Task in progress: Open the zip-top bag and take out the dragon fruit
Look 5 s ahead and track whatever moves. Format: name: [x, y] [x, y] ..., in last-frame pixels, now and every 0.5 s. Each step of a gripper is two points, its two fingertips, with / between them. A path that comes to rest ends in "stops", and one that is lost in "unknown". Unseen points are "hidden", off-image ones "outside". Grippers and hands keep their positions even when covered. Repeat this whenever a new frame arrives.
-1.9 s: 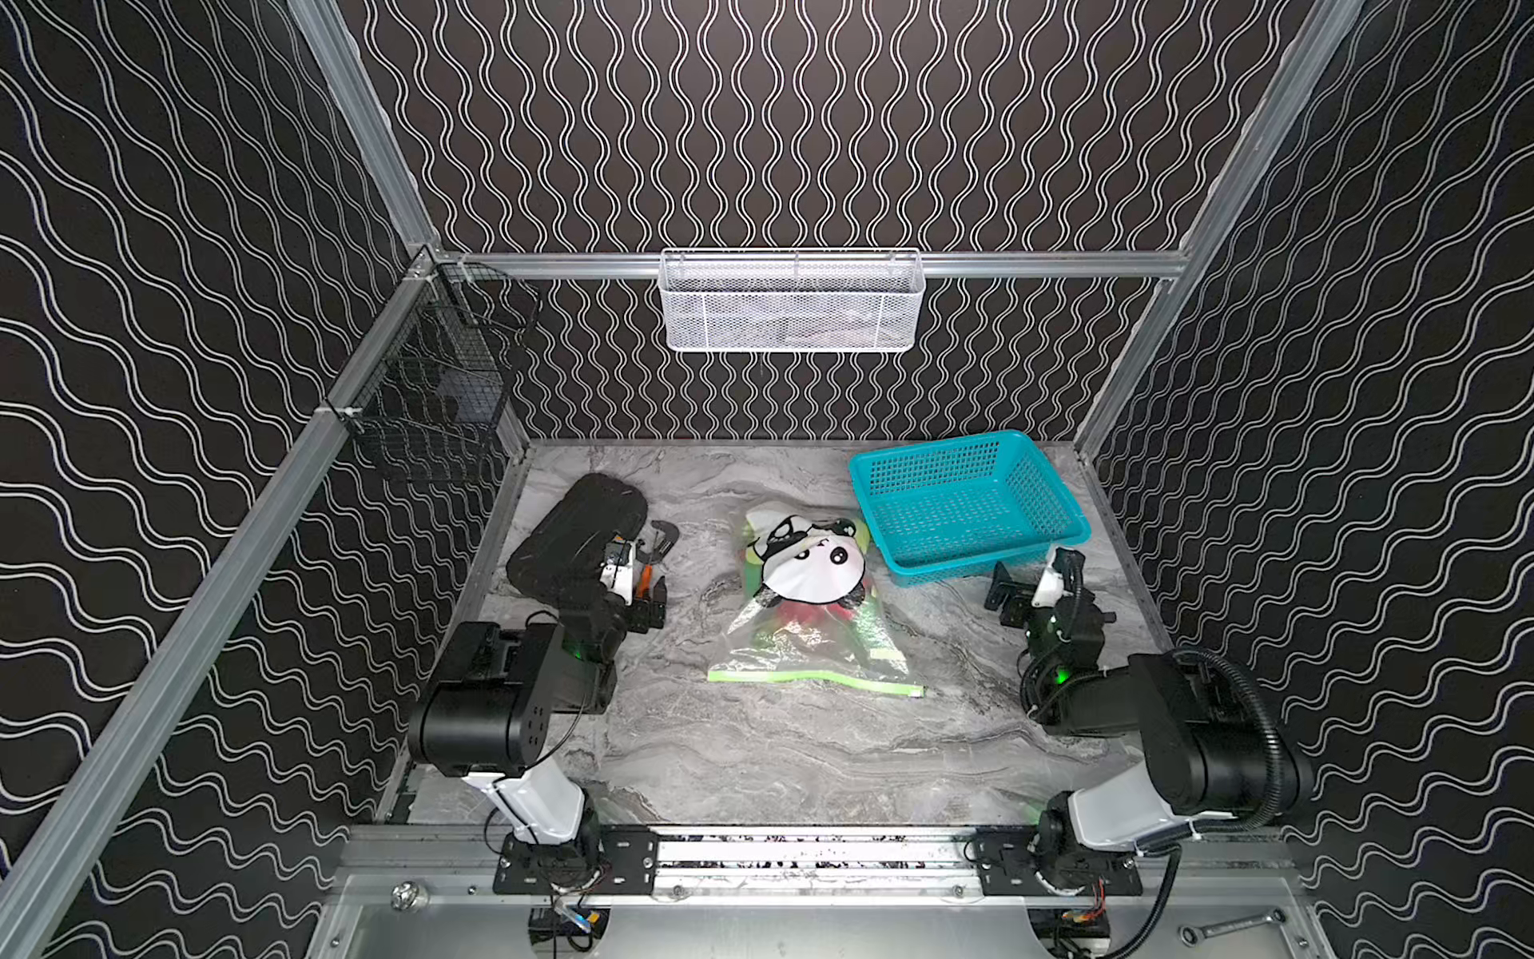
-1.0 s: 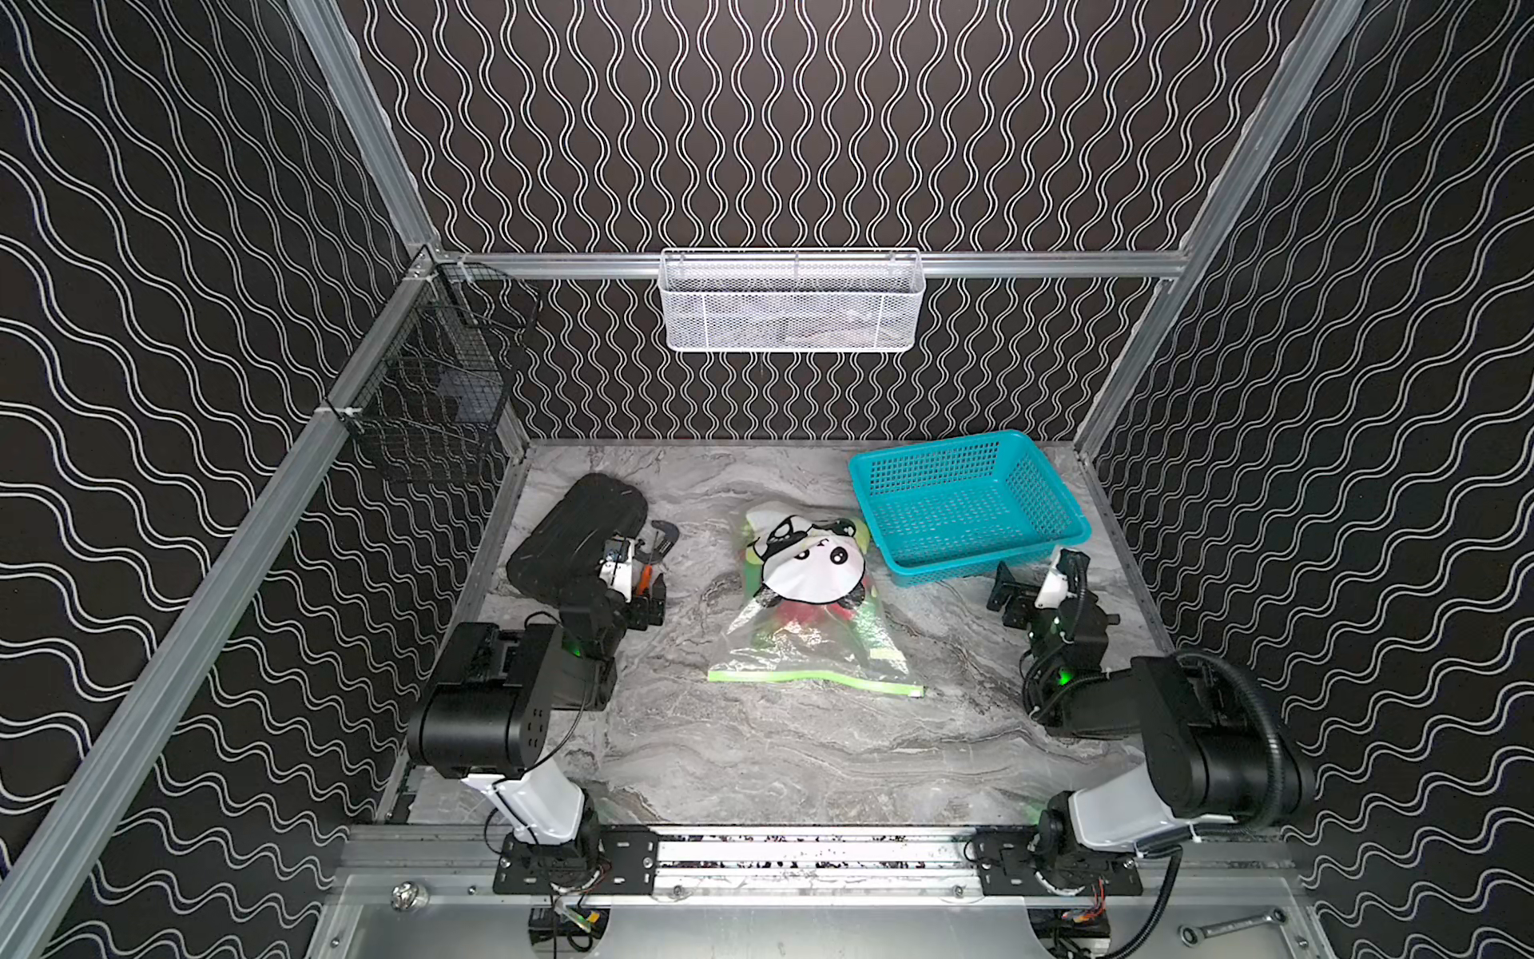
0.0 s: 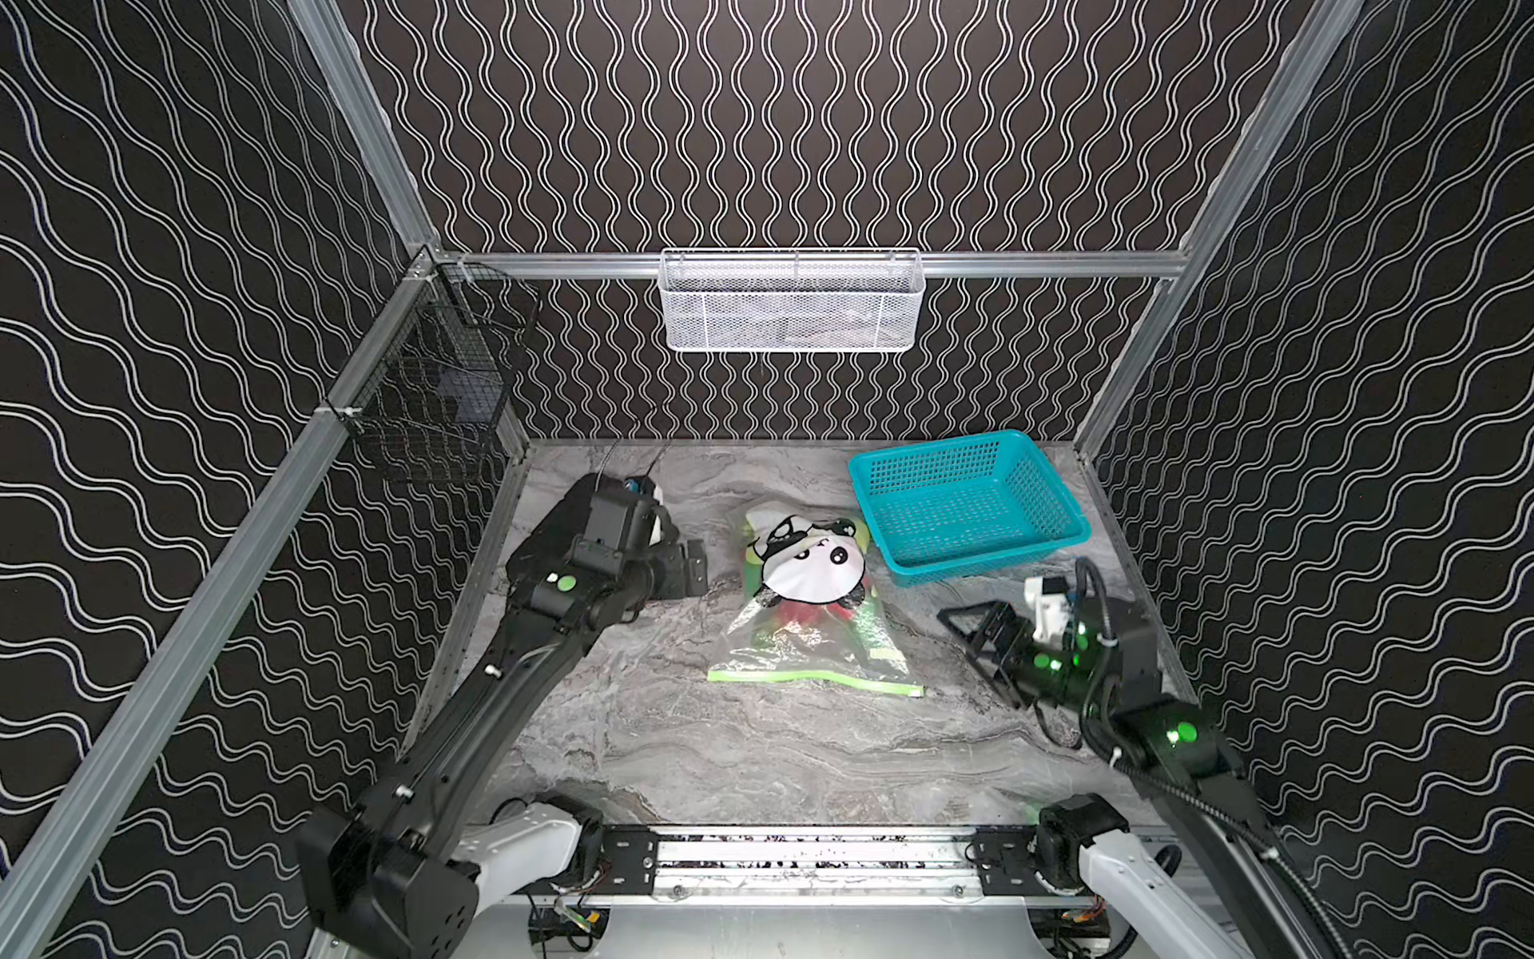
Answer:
clear zip-top bag with panda print: [813, 609] [813, 609] [803, 586] [793, 563] [799, 565] [808, 575] [812, 581] [809, 578] [806, 574] [813, 605] [827, 658]
red dragon fruit with green leaves: [808, 602] [808, 602] [798, 585] [788, 569] [801, 574] [808, 578] [801, 571] [801, 560] [801, 549] [799, 585] [796, 653]
red dragon fruit with green leaves: [832, 580] [832, 580] [824, 562] [816, 543] [834, 570] [845, 590] [830, 585] [808, 578] [785, 571] [774, 617] [770, 698]
robot's left gripper: [641, 562]/[704, 557] [656, 587]/[719, 591] [653, 590]/[718, 604] [645, 589]/[711, 606] [651, 552]/[717, 581] [737, 569]/[783, 606] [780, 580]/[816, 608] [783, 569]/[820, 599] [703, 539]/[752, 579] [718, 556]/[757, 604] [759, 552]/[784, 604]
robot's right gripper: [939, 616]/[964, 655] [860, 697]/[889, 737] [852, 620]/[862, 646] [855, 580]/[855, 581] [837, 433]/[838, 434] [809, 488]/[810, 488] [808, 517]/[837, 522] [828, 483]/[829, 484] [772, 468]/[772, 467] [822, 564]/[823, 563] [811, 584]/[811, 583]

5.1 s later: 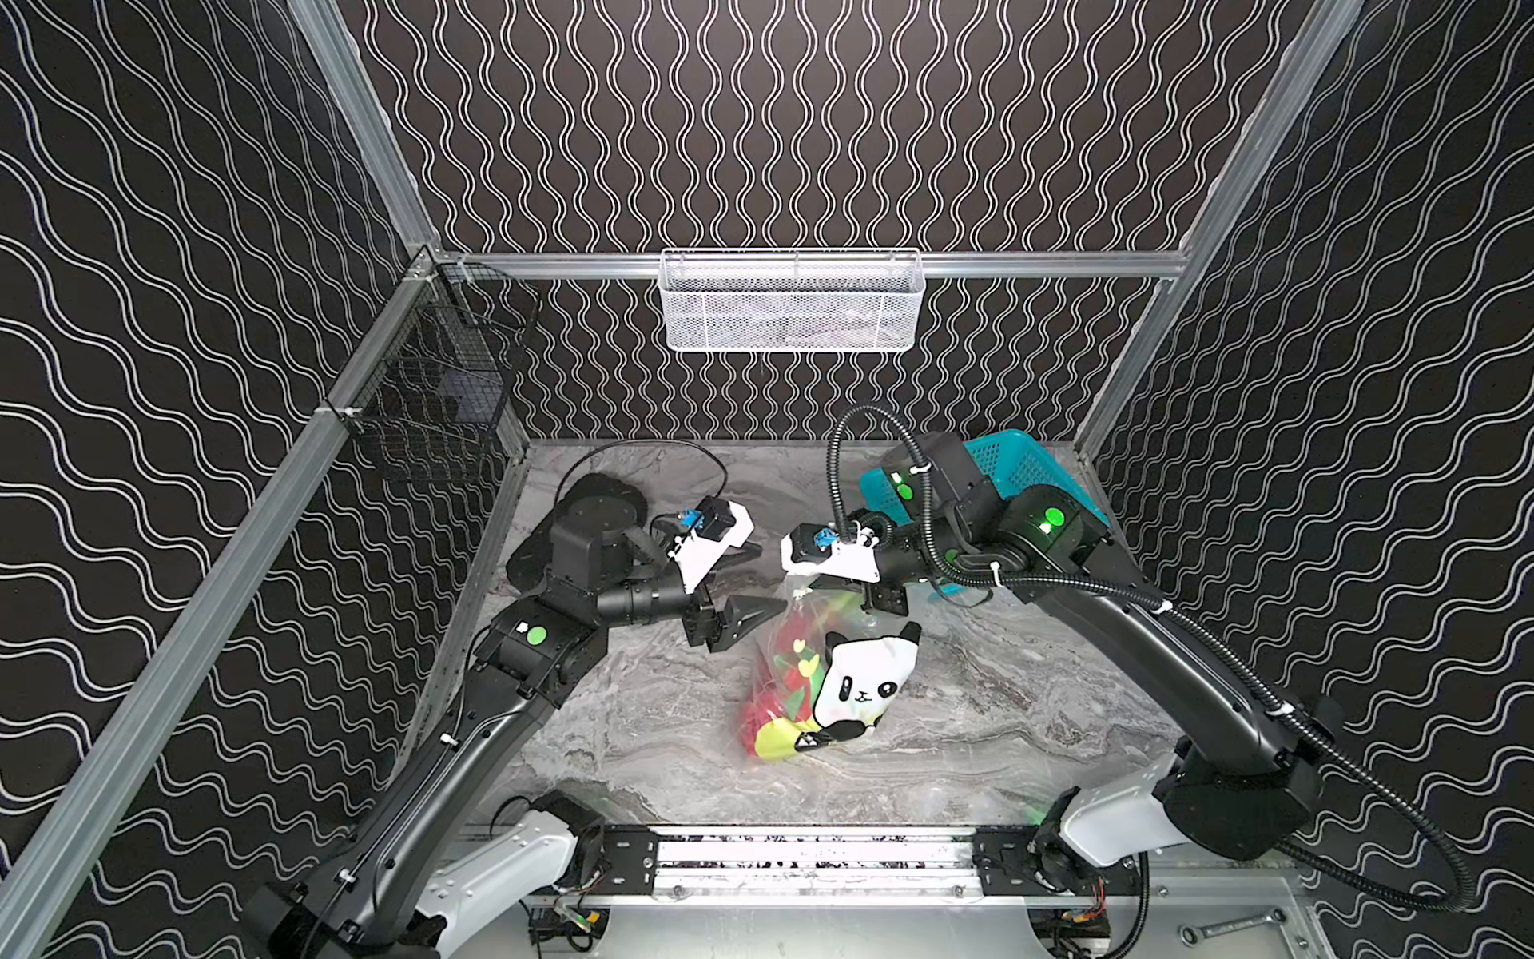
red dragon fruit with green leaves: [769, 714] [767, 710] [763, 699] [755, 686] stops
robot's left gripper: [761, 552]/[786, 602] [764, 541]/[791, 598] [780, 532]/[798, 562] [806, 556]/[806, 557] [804, 560]/[804, 560] [795, 571]/[795, 571] stops
robot's right gripper: [809, 585]/[809, 584] [800, 579]/[800, 578] [810, 580]/[810, 579] [808, 593]/[808, 592] [827, 591]/[835, 531] [811, 563]/[815, 531] [805, 576]/[807, 552] [801, 570]/[801, 554] [799, 566]/[799, 561] [800, 566]/[800, 561] [812, 573]/[812, 568]

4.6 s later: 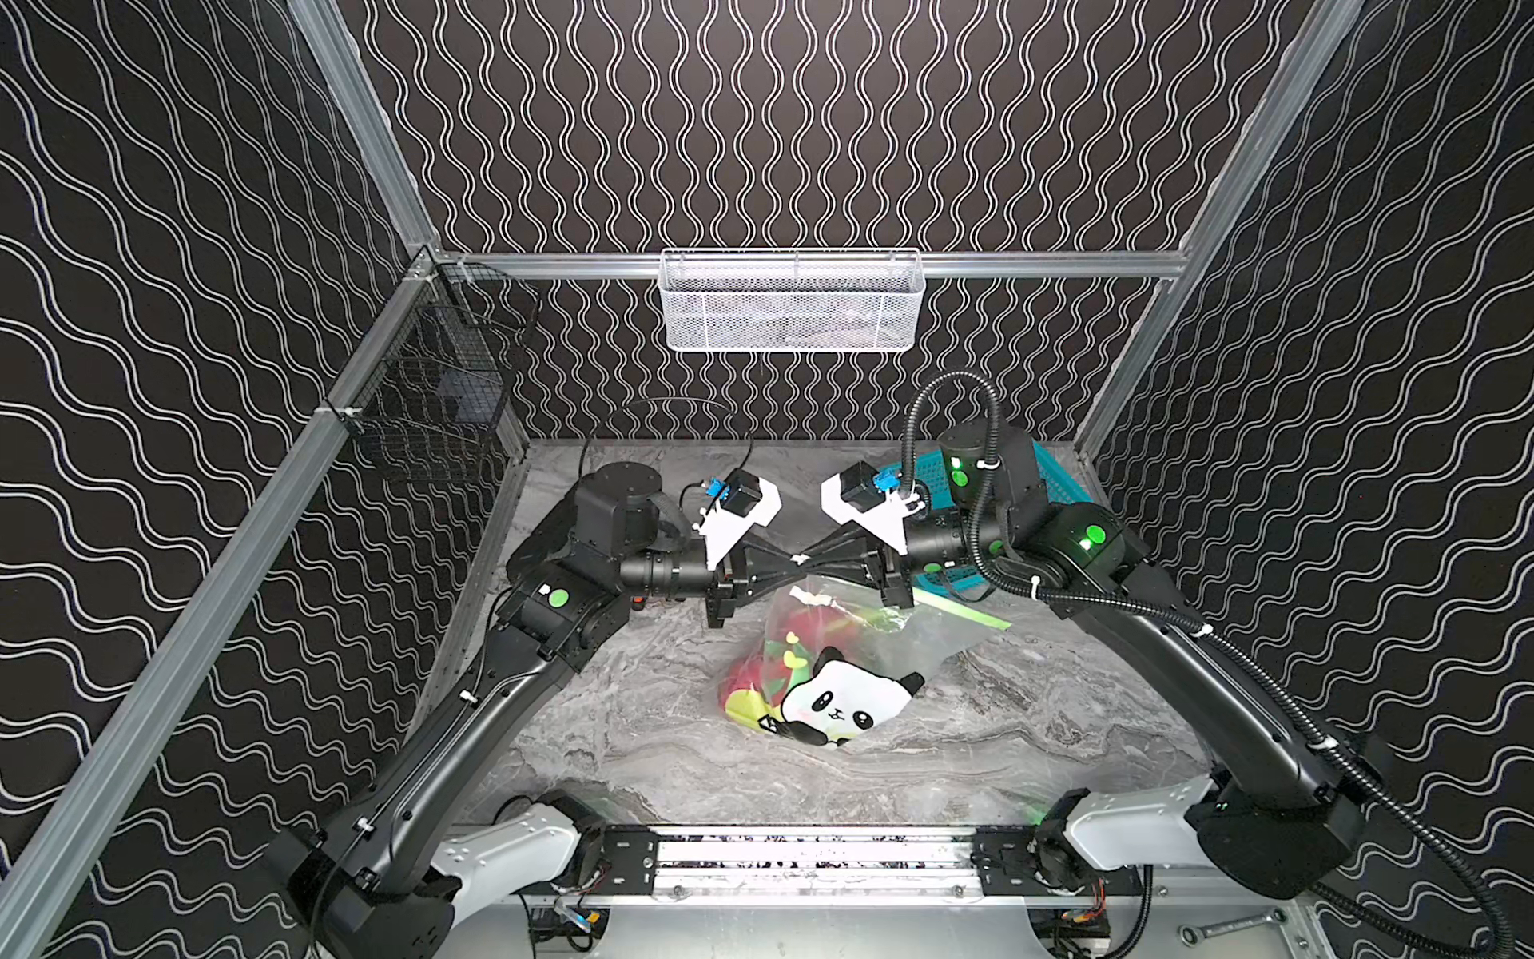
clear zip-top bag with panda print: [846, 655] [840, 652] [825, 635] [807, 611] [806, 612] [808, 622] [808, 623] [806, 623] [807, 618] [837, 595] [837, 596]
red dragon fruit with green leaves: [803, 647] [800, 644] [798, 630] [798, 607] [794, 604] [783, 616] [772, 626] [772, 626] [783, 622] [834, 604] [831, 606]
red dragon fruit with green leaves: [753, 688] [751, 685] [750, 663] [751, 629] [745, 624] [728, 638] [717, 662] [718, 661] [750, 655] [872, 635] [869, 636]
robot's left gripper: [808, 569]/[808, 571] [804, 575]/[804, 576] [761, 527]/[761, 527] [749, 491]/[749, 491] [764, 503]/[764, 503] [777, 530]/[777, 530] [776, 539]/[776, 539] [784, 543]/[784, 543] [802, 522]/[802, 522] [805, 458]/[827, 498] [773, 480]/[820, 521]
robot's right gripper: [802, 567]/[802, 561] [819, 575]/[819, 570] [868, 596]/[868, 592] [917, 624]/[918, 620] [932, 663]/[933, 658] [912, 613]/[920, 580] [868, 564]/[881, 532] [851, 567]/[861, 537] [849, 568]/[850, 567] [847, 549]/[847, 549] [847, 541]/[847, 541]

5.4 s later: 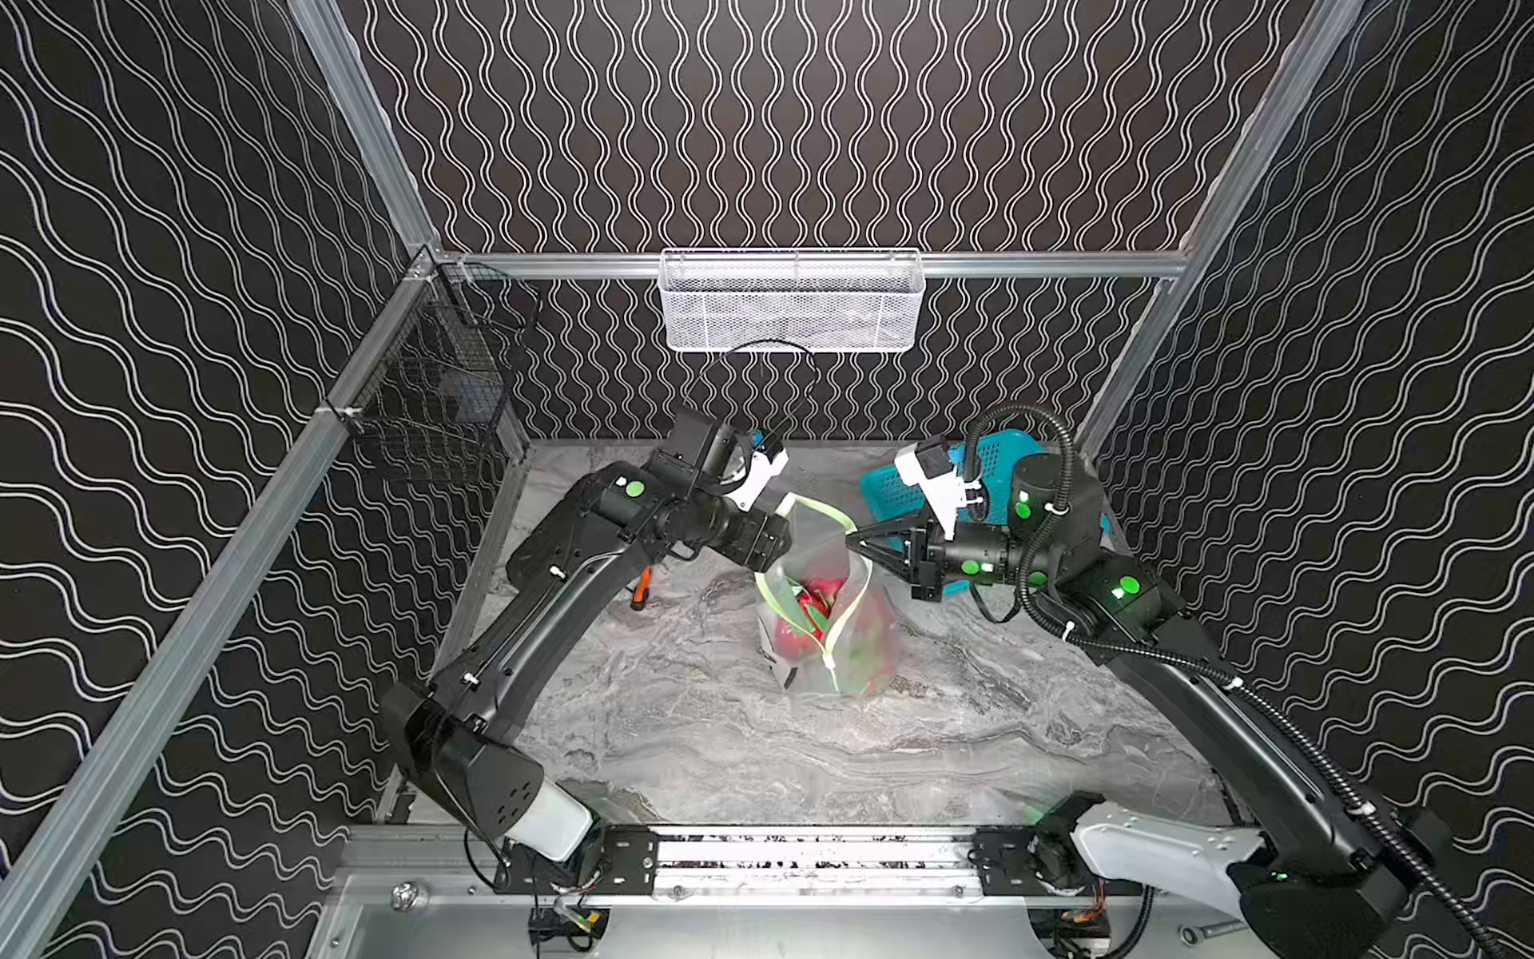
clear zip-top bag with panda print: [827, 602] [822, 597] [794, 568] [804, 587] [819, 595] [817, 599] [815, 596] [820, 583] [861, 554] [865, 555] [877, 547]
red dragon fruit with green leaves: [810, 616] [805, 609] [789, 586] [799, 608] [806, 616] [810, 616] [810, 606] [818, 594] [868, 545] [903, 513] [936, 457]
red dragon fruit with green leaves: [860, 643] [860, 635] [818, 610] [775, 607] [775, 607] [777, 607] [779, 609] hidden [844, 604] [849, 604] [870, 601]
robot's left gripper: [746, 519]/[789, 542] [749, 547]/[772, 554] [723, 432]/[723, 432] [824, 530]/[824, 530] [882, 538]/[882, 538] [900, 550]/[900, 550] [910, 537]/[910, 537] [906, 524]/[906, 524] [863, 474]/[863, 474] stops
robot's right gripper: [847, 540]/[847, 539] [849, 521]/[849, 520] [843, 481]/[843, 481] [879, 581]/[887, 578] [882, 589]/[898, 587] [853, 595]/[873, 610] [839, 569]/[856, 590] [844, 558]/[845, 559] [873, 513]/[875, 513] [895, 464]/[896, 464] [945, 423]/[947, 423]

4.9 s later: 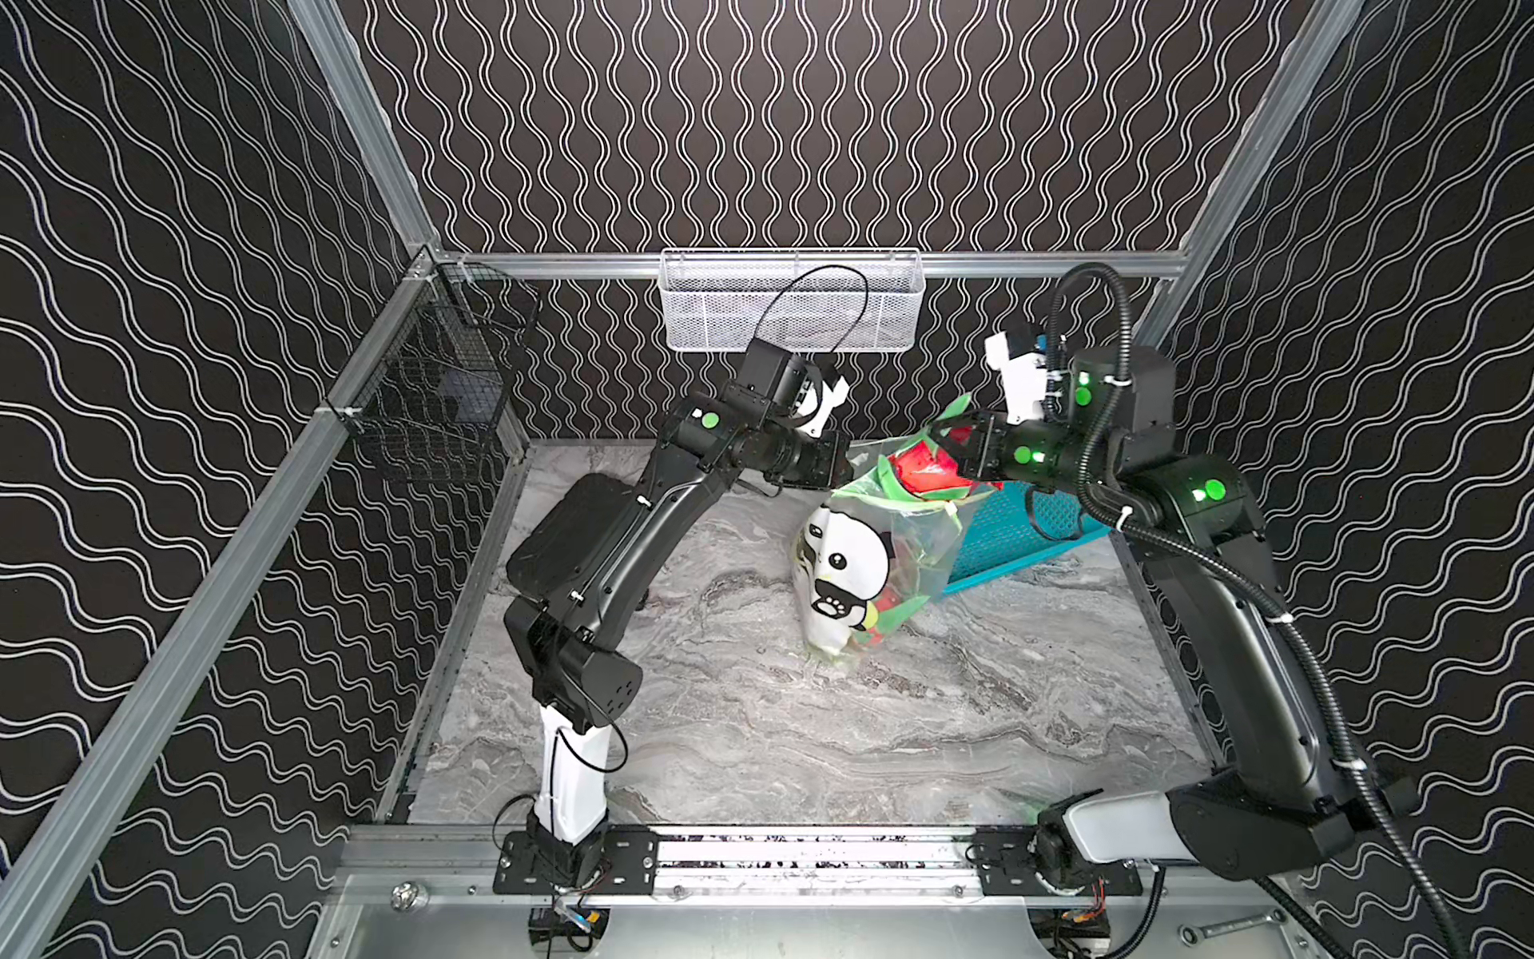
clear zip-top bag with panda print: [877, 547] [875, 547] [852, 545] [805, 539] [790, 552] [801, 554] [803, 567] [809, 595] [825, 609] [833, 617] [832, 627]
red dragon fruit with green leaves: [932, 465] [959, 403] [974, 458] [951, 504] [948, 526] [940, 535] hidden hidden [940, 535] stops
red dragon fruit with green leaves: [870, 602] [868, 599] [860, 580] [818, 572] [807, 579] [818, 588] [814, 595] [801, 612] [809, 625] stops
robot's left gripper: [849, 469]/[849, 469] [848, 497]/[848, 497] [807, 474]/[807, 474] [806, 448]/[806, 448] [806, 475]/[806, 475] [834, 483]/[834, 483] [849, 486]/[849, 486] [888, 510]/[890, 510] [736, 539]/[780, 544] [728, 584]/[768, 587] [730, 582]/[765, 583]
robot's right gripper: [934, 427]/[935, 427] [1010, 370]/[1011, 370] [1022, 407]/[1023, 407] [981, 471]/[982, 472] [984, 447]/[1005, 460] [900, 454]/[908, 459] [828, 558]/[840, 564] [837, 607]/[856, 616] [847, 629]/[870, 642] [865, 657]/[890, 669] [833, 657]/[847, 666]

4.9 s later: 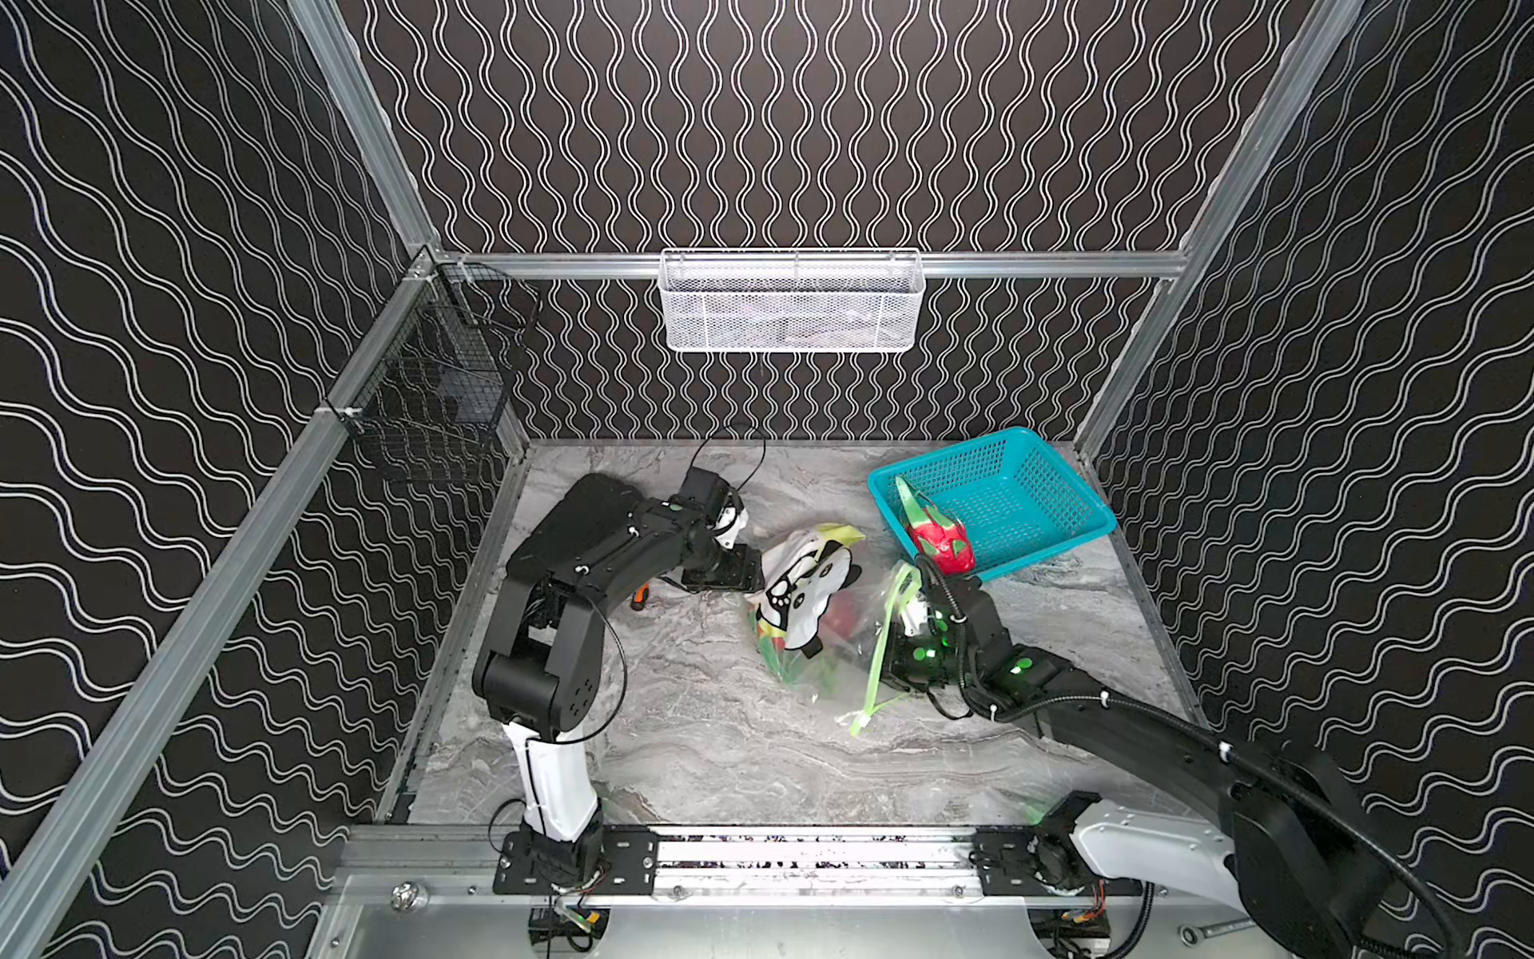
clear zip-top bag with panda print: [832, 626] [832, 633] [841, 643] [834, 639] [827, 635] [840, 644] [849, 654] stops
red dragon fruit with green leaves: [810, 631] [832, 633] [844, 640] [838, 640] [832, 640] [848, 656] [877, 681] [928, 702] [983, 652] [968, 508] [1011, 496]
robot's right gripper: [836, 650]/[851, 659] [845, 672]/[863, 684] [859, 676]/[877, 688] [827, 680]/[845, 689] [833, 683]/[835, 683] [883, 692]/[883, 692] [895, 703]/[896, 704] [936, 691]/[936, 691] [996, 626]/[996, 626] [973, 476]/[974, 476] [1017, 449]/[1017, 449]

